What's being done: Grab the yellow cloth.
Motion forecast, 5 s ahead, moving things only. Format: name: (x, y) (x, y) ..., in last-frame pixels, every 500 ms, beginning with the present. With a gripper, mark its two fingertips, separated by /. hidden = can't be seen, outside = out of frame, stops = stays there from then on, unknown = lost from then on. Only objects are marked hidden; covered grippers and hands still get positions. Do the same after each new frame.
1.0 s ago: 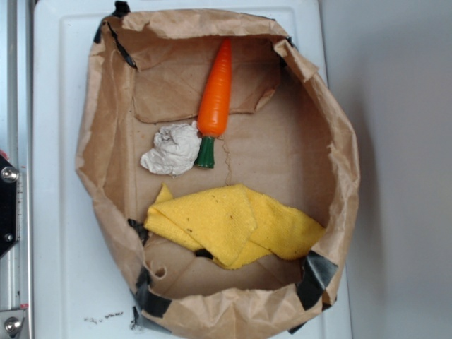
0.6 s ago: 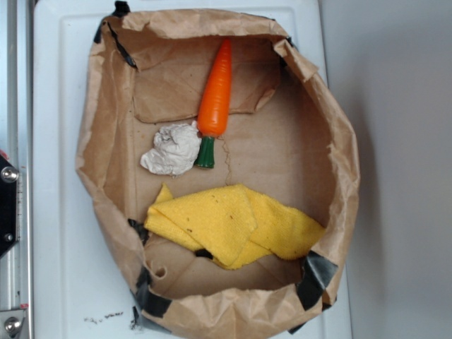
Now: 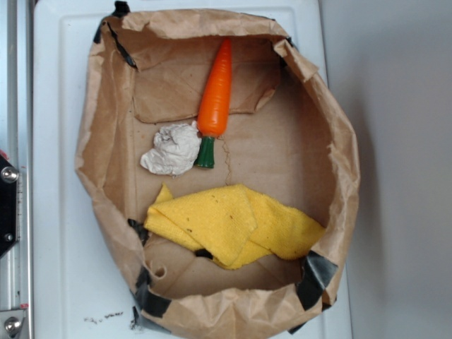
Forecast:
black robot gripper: outside outside outside outside (135, 147)/(135, 246) (192, 128)/(192, 225) (178, 150)/(180, 238) (173, 176)/(175, 258) (173, 178)/(175, 261) (188, 176)/(189, 254) (201, 173)/(203, 249)

